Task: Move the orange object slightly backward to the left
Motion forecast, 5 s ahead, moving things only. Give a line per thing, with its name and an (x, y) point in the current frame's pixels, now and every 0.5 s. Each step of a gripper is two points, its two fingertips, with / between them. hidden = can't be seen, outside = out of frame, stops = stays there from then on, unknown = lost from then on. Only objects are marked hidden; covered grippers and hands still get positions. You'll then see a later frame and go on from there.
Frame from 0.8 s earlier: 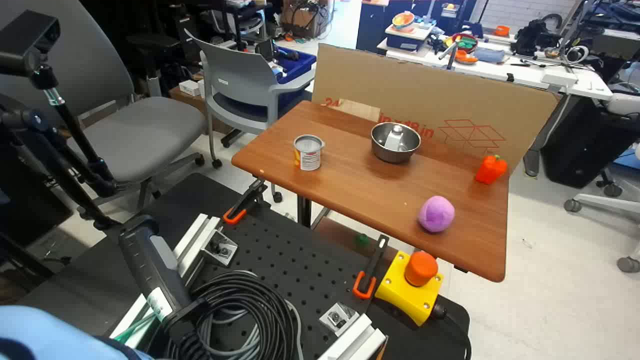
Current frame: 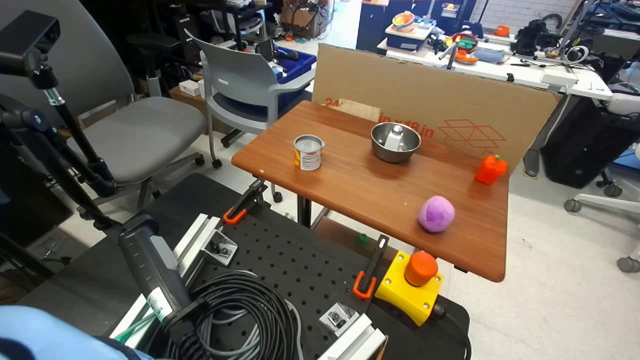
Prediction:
orange bell pepper: (491, 170) (491, 170) (491, 170) (491, 170) (491, 170) (491, 170) (491, 170) (494, 163) (501, 147) (468, 142) (429, 139)
gripper: outside outside (599, 98)/(522, 84) (569, 150)/(511, 131) (534, 175)/(491, 152) (518, 177)/(479, 156) (516, 174)/(475, 156) (510, 181)/(481, 171) (512, 162)/(489, 156) (499, 94)/(474, 86) (450, 103)/(423, 94)

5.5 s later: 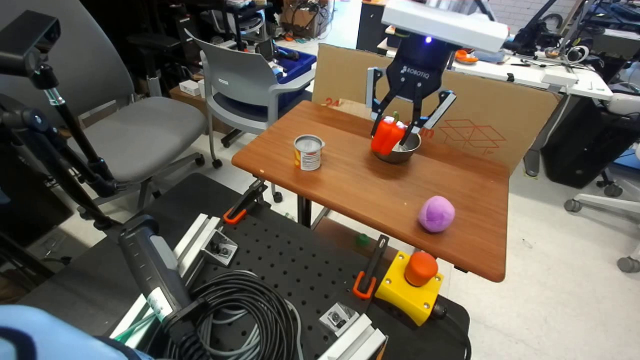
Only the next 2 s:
orange bell pepper: (387, 136) (373, 166) (365, 188) (366, 194) (367, 193)
gripper: (401, 145)/(376, 136) (379, 178)/(355, 172) (376, 196)/(353, 191) (379, 197)/(357, 193) (394, 190)/(351, 183)

